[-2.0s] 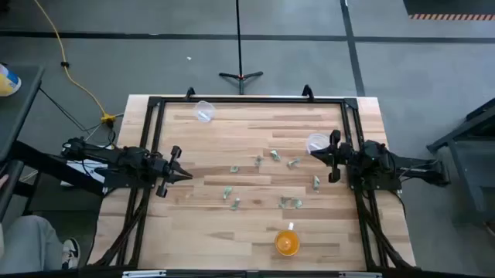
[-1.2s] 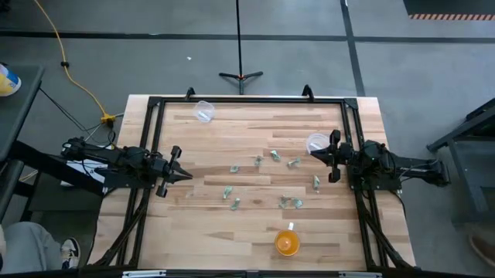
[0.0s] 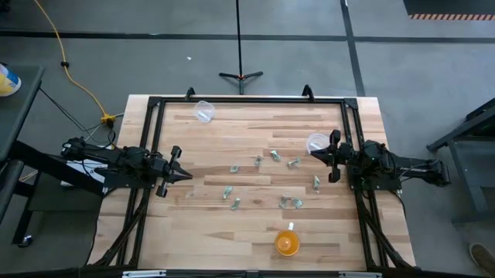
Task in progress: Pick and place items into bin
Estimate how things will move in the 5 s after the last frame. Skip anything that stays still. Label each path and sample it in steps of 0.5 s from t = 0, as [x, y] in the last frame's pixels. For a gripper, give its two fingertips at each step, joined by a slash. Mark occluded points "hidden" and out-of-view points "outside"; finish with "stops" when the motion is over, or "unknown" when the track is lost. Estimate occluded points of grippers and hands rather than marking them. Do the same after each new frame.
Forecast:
robot's right gripper: [311, 153]/[311, 153] [311, 153]/[311, 153] [311, 153]/[311, 153] [311, 153]/[311, 153] [311, 152]/[312, 151] [310, 150]/[310, 142] [294, 157]/[295, 145] [294, 164]/[294, 155] [297, 162]/[297, 155] [296, 162]/[296, 155] [293, 162]/[293, 154]

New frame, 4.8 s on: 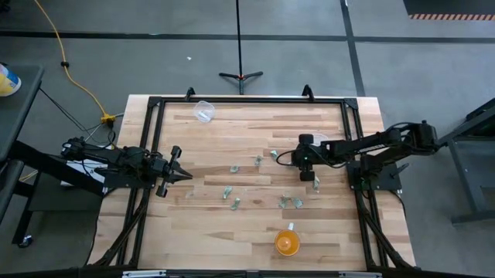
green wrapped candy: [275, 155] [275, 155] [275, 155] [275, 155] [275, 155] [275, 155] [275, 155] [275, 156] [287, 153] [301, 149] hidden
robot's right gripper: [294, 162]/[294, 154] [292, 165]/[291, 157] [293, 162]/[293, 161] [299, 144]/[300, 143] [321, 143]/[322, 143] [318, 142]/[319, 137] [275, 150]/[276, 140] [275, 162]/[276, 154] [275, 159]/[276, 157] [289, 145]/[289, 145] [318, 141]/[318, 141]

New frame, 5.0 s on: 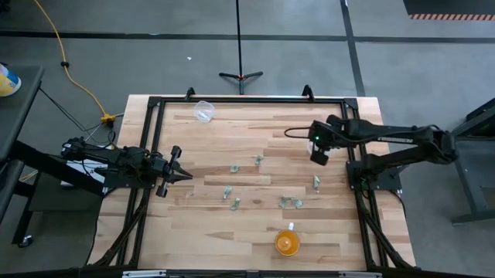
robot's right gripper: [318, 141]/[318, 141] [320, 144]/[321, 142] [301, 161]/[301, 153] [314, 186]/[312, 178] [314, 186]/[313, 175] [316, 189]/[315, 175] [317, 189]/[316, 176] [316, 183]/[316, 178] [311, 166]/[311, 166] [315, 144]/[315, 144] [302, 154]/[302, 148]

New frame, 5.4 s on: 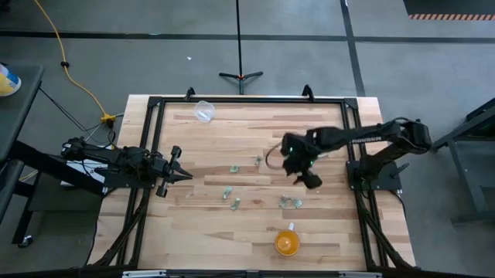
green wrapped candy: [284, 202] [284, 202] [283, 202] hidden hidden hidden [319, 150] stops
robot's right gripper: [293, 184]/[288, 177] [289, 201]/[282, 195] [286, 200]/[282, 197] [292, 183]/[292, 183] [311, 147]/[311, 147] [320, 141]/[320, 139] [284, 136]/[284, 127] [271, 149]/[270, 137] [261, 159]/[261, 149] [259, 161]/[260, 151] [259, 163]/[259, 154]

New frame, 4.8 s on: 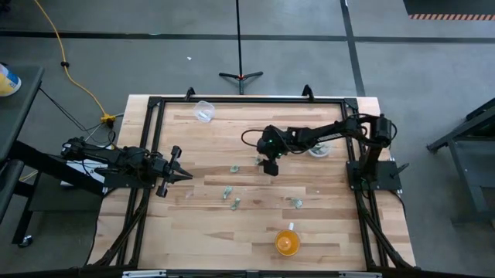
robot's left gripper: [193, 176]/[192, 179] [193, 176]/[192, 179] [193, 176]/[192, 179] [193, 176]/[192, 179] [193, 176]/[192, 179] [193, 176]/[192, 179] [193, 176]/[192, 179] [193, 176]/[192, 179] [193, 176]/[192, 179] [193, 175]/[192, 179] [192, 154]/[193, 158]
robot's right gripper: [258, 164]/[259, 154] [259, 161]/[260, 157] [260, 158]/[260, 158] [297, 136]/[297, 136] [320, 143]/[320, 143] [290, 144]/[291, 138] [301, 148]/[301, 145] [312, 146]/[312, 145] stops

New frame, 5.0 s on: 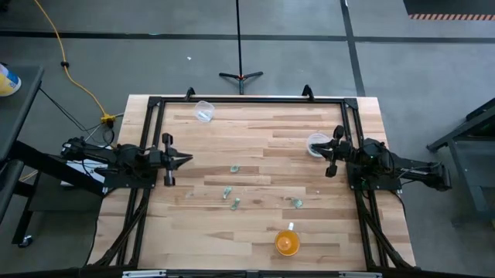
robot's left gripper: [192, 154]/[193, 158] [191, 148]/[191, 152] [186, 139]/[188, 153] [204, 141]/[207, 157] [236, 153]/[239, 167] [240, 159]/[243, 172] [234, 161]/[237, 174] [238, 165]/[239, 172] [228, 139]/[228, 142] [206, 113]/[207, 115] [201, 103]/[204, 109]

